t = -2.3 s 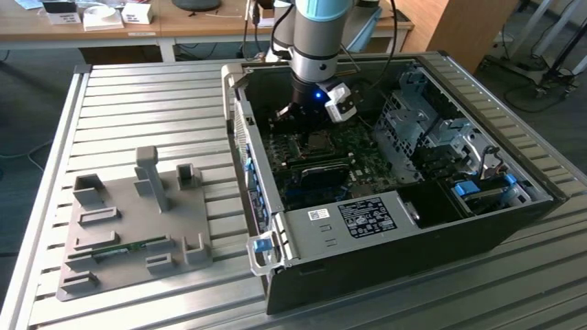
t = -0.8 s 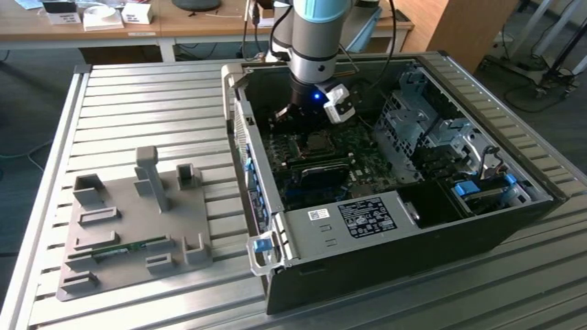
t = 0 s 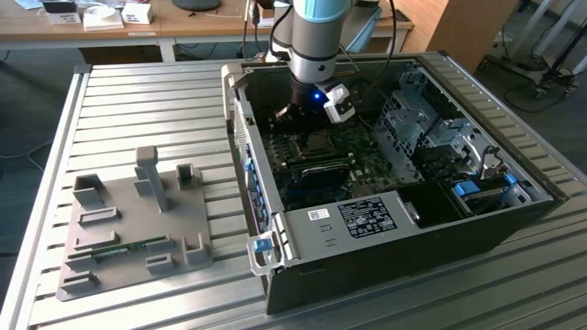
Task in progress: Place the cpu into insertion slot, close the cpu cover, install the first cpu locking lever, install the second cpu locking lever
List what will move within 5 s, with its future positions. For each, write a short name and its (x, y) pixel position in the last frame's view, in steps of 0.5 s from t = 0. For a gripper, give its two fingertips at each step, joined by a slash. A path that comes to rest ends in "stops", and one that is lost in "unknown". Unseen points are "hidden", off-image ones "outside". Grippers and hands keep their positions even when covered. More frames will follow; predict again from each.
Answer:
gripper: (305, 142)/(304, 142) (305, 142)/(305, 142) (305, 141)/(305, 141) (305, 140)/(305, 140) (306, 137)/(305, 137) (306, 137)/(305, 137) (308, 137)/(308, 137) (313, 136)/(313, 136) (317, 135)/(317, 135) stops

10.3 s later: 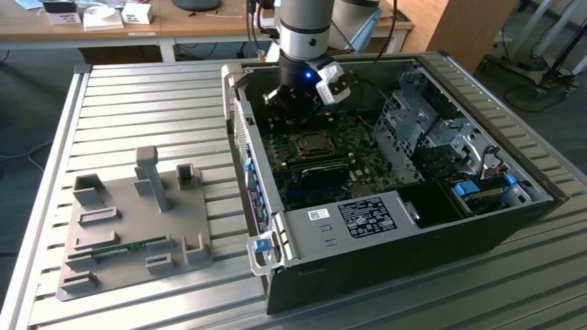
gripper: (297, 131)/(297, 131) (296, 131)/(296, 131) (296, 128)/(296, 129) (297, 125)/(297, 125) (297, 124)/(297, 124) (294, 124)/(293, 124) (290, 125)/(289, 125) (288, 122)/(288, 122) (287, 121)/(286, 121) stops

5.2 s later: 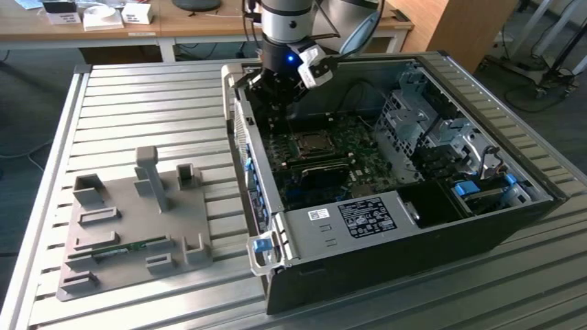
metal cpu locking lever: (283, 126) (285, 125) (287, 123) (289, 122) (290, 121) (294, 122) (298, 122) (302, 123) (306, 124) stops
gripper: (284, 117)/(283, 117) (283, 116)/(282, 116) (282, 114)/(282, 115) (283, 114)/(282, 114) (287, 113)/(286, 113) (293, 112)/(293, 112) (296, 112)/(296, 112) (297, 112)/(297, 112) (302, 112)/(301, 112) (304, 113)/(304, 113) (306, 114)/(306, 114)

